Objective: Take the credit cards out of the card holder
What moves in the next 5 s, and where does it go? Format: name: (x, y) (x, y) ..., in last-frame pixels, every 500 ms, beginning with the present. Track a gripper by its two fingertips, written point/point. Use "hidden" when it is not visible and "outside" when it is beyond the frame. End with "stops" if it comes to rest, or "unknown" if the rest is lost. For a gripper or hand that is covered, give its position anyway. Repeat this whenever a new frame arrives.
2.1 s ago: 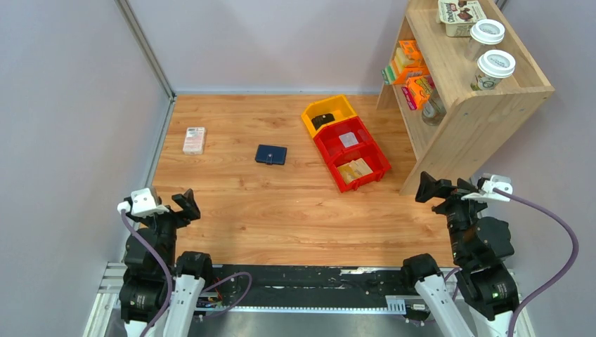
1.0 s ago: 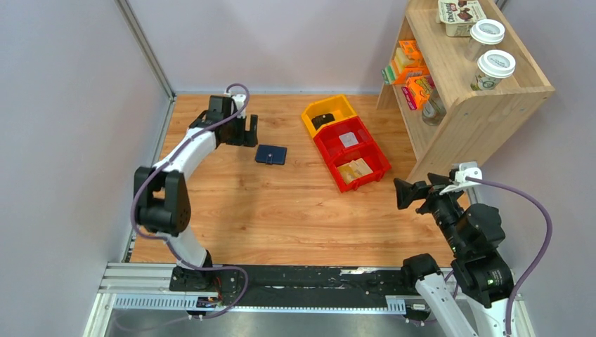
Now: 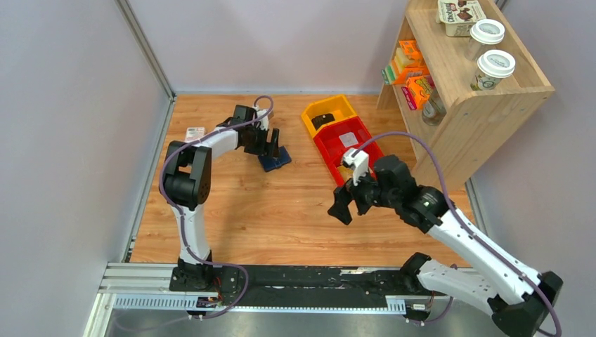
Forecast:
dark blue card holder: (274, 158) (277, 162) (275, 163) (276, 171) (278, 191) (279, 205) (282, 209) stops
robot's left gripper: (263, 153)/(281, 156) (258, 185)/(276, 181) (261, 151)/(276, 148) (267, 159)/(274, 158) (269, 186)/(276, 186) (268, 202)/(274, 200) (271, 206)/(276, 204) stops
robot's right gripper: (329, 211)/(347, 192) (315, 186)/(340, 178) (313, 184)/(337, 178) (307, 185)/(331, 179) (294, 187)/(310, 185) (285, 198)/(297, 197) (277, 204)/(287, 201) (281, 207)/(294, 202) (283, 209)/(296, 204) stops

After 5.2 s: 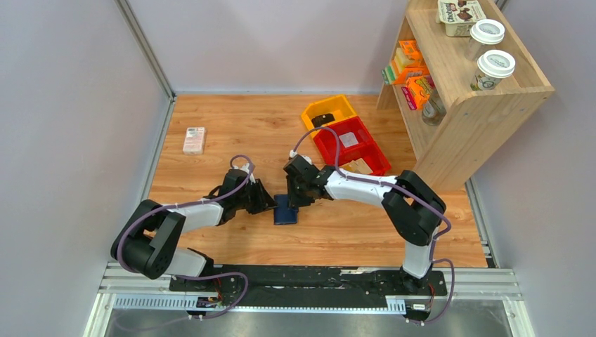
dark blue card holder: (286, 209) (286, 209) (286, 209) (279, 203) (275, 203) (274, 207) (277, 208) (277, 208) (277, 208) (279, 208) (284, 208)
robot's left gripper: (274, 207)/(278, 205) (274, 206)/(278, 205) (274, 206)/(277, 205) (254, 212)/(270, 207) (236, 209)/(253, 202) (249, 212)/(259, 208) (257, 209)/(265, 205) (260, 211)/(269, 207) (273, 204)/(280, 201) (288, 208)/(295, 206) (293, 212)/(301, 210)
robot's right gripper: (288, 206)/(292, 206) (300, 204)/(307, 204) (305, 207)/(308, 207) (293, 199)/(293, 199) (275, 194)/(275, 194) (304, 210)/(304, 210) (305, 212)/(305, 212) (305, 212)/(305, 212) (304, 212)/(304, 212) (304, 208)/(310, 207) (303, 188)/(305, 188)

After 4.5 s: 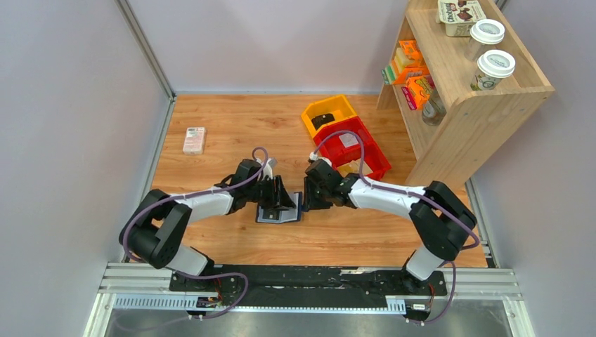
robot's left gripper: (289, 208)/(296, 206) (293, 212)/(301, 210) (288, 206)/(296, 205) (269, 205)/(275, 204) (268, 206)/(270, 206) (268, 207)/(270, 207) stops
robot's right gripper: (304, 207)/(311, 206) (302, 188)/(304, 188) (299, 200)/(299, 200) (299, 200)/(299, 200) (290, 198)/(292, 198) (283, 205)/(286, 205) (284, 206)/(288, 207) (283, 204)/(285, 205) (279, 197)/(280, 197) stops

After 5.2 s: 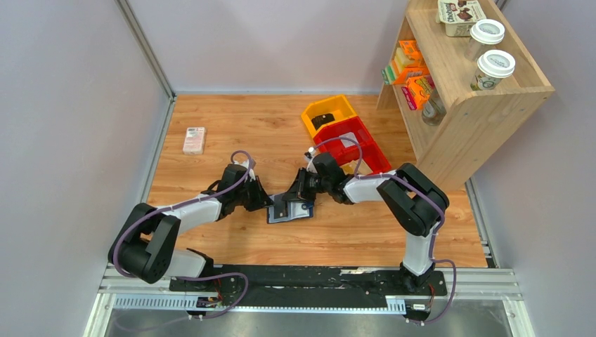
dark blue card holder: (290, 208) (290, 207) (287, 207) (281, 209) stops
black credit card: (280, 207) (286, 205) (292, 202) (298, 197) (293, 182) (291, 171) (289, 166) (289, 167) (289, 176) (290, 185) (290, 189)
robot's left gripper: (273, 206)/(273, 206) (273, 205)/(273, 205) (274, 204)/(274, 204) (261, 205)/(272, 202) (265, 190)/(278, 185) (269, 186)/(279, 181) (274, 178)/(280, 174) (277, 172)/(277, 172) (277, 164)/(277, 164) (274, 184)/(274, 184) (273, 189)/(273, 189)
robot's right gripper: (282, 199)/(283, 199) (286, 198)/(286, 198) (297, 194)/(297, 194) (301, 192)/(301, 192) (297, 177)/(297, 177) (296, 166)/(296, 166) (294, 160)/(294, 160) (295, 160)/(295, 160) (302, 166)/(313, 163) (304, 180)/(309, 165) (294, 187)/(294, 177)

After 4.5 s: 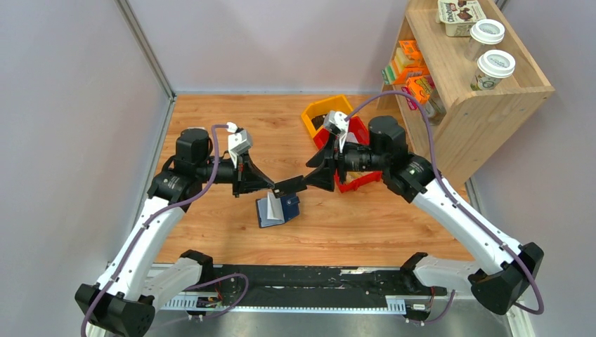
black credit card: (290, 186) (290, 190) (292, 185) (306, 142) (318, 117) (317, 109) (318, 112) (322, 118) stops
robot's left gripper: (274, 185)/(274, 185) (273, 189)/(273, 189) (272, 186)/(273, 188) (222, 170)/(244, 178) (189, 173)/(216, 172) (188, 173)/(215, 172) (189, 173)/(216, 172) (191, 173)/(217, 173) (214, 188)/(238, 184) (212, 200)/(234, 194) (216, 203)/(237, 197)
robot's right gripper: (302, 181)/(306, 165) (294, 187)/(294, 179) (294, 189)/(294, 189) (309, 141)/(309, 141) (323, 114)/(323, 114) (321, 107)/(321, 107) (321, 112)/(321, 112) (318, 114)/(328, 114) (282, 136)/(303, 129) (262, 199)/(286, 187) (266, 205)/(290, 195)

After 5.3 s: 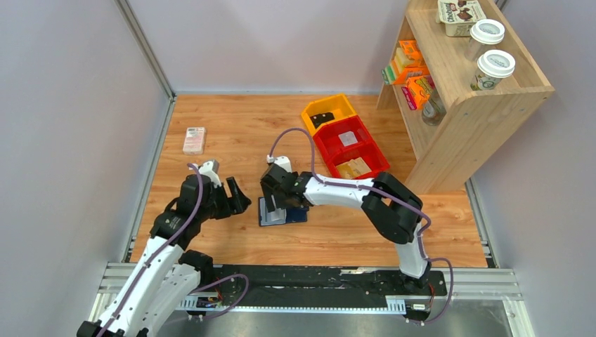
dark blue card holder: (282, 210) (282, 210) (282, 210) (282, 210) (284, 211) (285, 210) (288, 210) (293, 210) stops
robot's left gripper: (231, 206)/(250, 201) (248, 203)/(263, 198) (258, 203)/(271, 198) (262, 200)/(275, 195) (269, 202)/(280, 197) (274, 198)/(277, 196) (274, 204)/(274, 204) stops
robot's right gripper: (272, 205)/(291, 199) (284, 202)/(290, 201) (285, 202)/(290, 201) (285, 202)/(289, 201) (284, 202)/(289, 201) (282, 202)/(289, 201) (283, 201)/(296, 199) (278, 198)/(300, 190) (282, 204)/(306, 195) (281, 204)/(305, 195) (289, 200)/(312, 191)

